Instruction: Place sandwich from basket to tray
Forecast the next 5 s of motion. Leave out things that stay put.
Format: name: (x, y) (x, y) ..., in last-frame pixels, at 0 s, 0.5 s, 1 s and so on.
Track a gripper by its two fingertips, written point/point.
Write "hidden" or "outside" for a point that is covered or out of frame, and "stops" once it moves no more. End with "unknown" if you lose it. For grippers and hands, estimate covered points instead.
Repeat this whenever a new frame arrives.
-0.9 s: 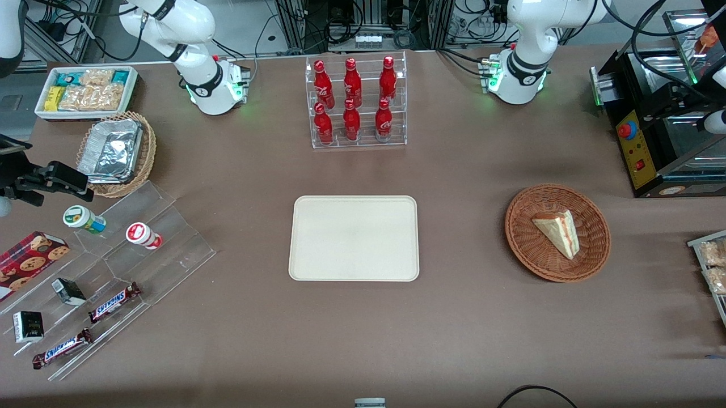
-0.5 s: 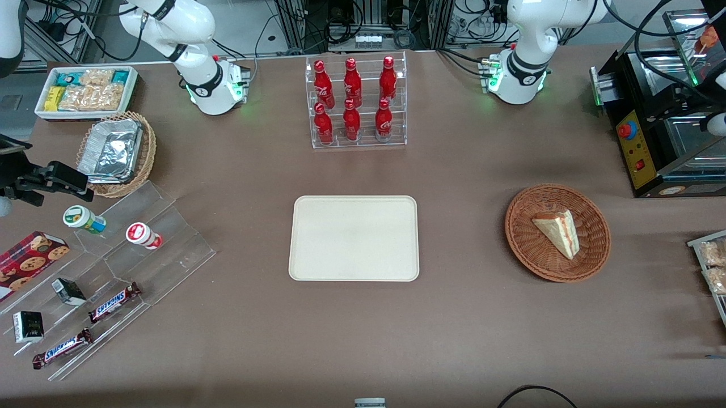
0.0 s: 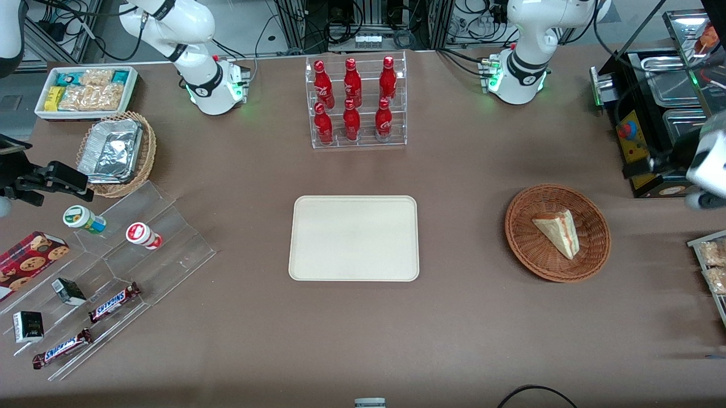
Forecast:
triangular sandwich: (558, 232) (558, 232) (558, 232) (558, 232) (559, 234) (559, 235) (559, 236) (545, 223) (483, 220) (448, 225) (413, 230)
gripper: (626, 173)/(670, 164) (602, 219)/(632, 198) (573, 237)/(591, 212) (559, 233)/(579, 211) (553, 229)/(576, 211) (551, 230)/(572, 213) (557, 227)/(565, 221) (555, 211)/(560, 208) (471, 199)/(477, 197) (404, 207)/(408, 207) (384, 218)/(388, 218)

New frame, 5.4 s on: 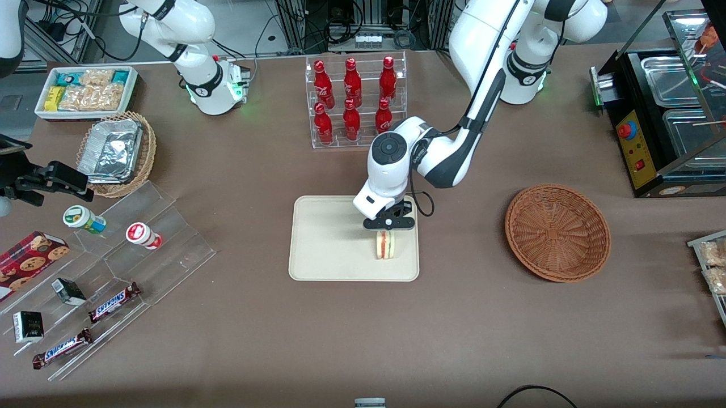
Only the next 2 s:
gripper: (384, 221)/(389, 221) (377, 222)/(396, 221) (406, 212)/(441, 204) (481, 189)/(522, 178) (571, 166)/(616, 160)

